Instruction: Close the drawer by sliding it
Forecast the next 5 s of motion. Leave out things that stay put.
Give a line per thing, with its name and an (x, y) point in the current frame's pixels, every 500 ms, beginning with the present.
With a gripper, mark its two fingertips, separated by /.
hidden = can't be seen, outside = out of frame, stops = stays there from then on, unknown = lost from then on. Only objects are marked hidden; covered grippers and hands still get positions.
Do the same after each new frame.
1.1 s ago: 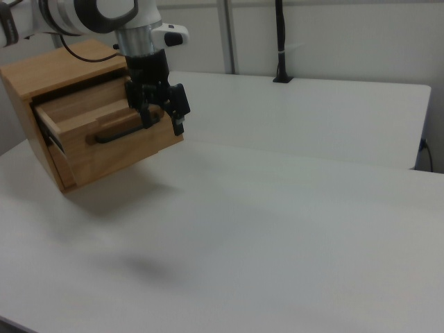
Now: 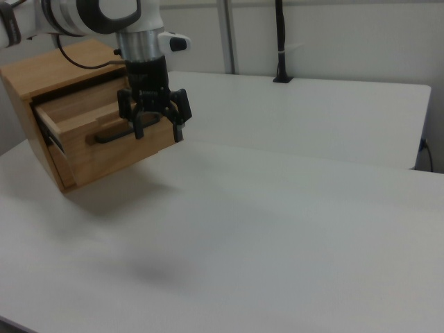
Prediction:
wooden drawer with black handle: (108, 127) (108, 127) (108, 127) (106, 125) (100, 119) (94, 114) (88, 109) (87, 108) stops
gripper: (179, 142)/(143, 139) (184, 145)/(145, 152) (161, 153)/(155, 155) (147, 152)/(144, 153) (122, 140)/(122, 140) (112, 124)/(111, 124) (103, 113)/(103, 113) (101, 119)/(100, 119) (101, 117)/(100, 117) (124, 110)/(110, 111) (141, 125)/(109, 120)

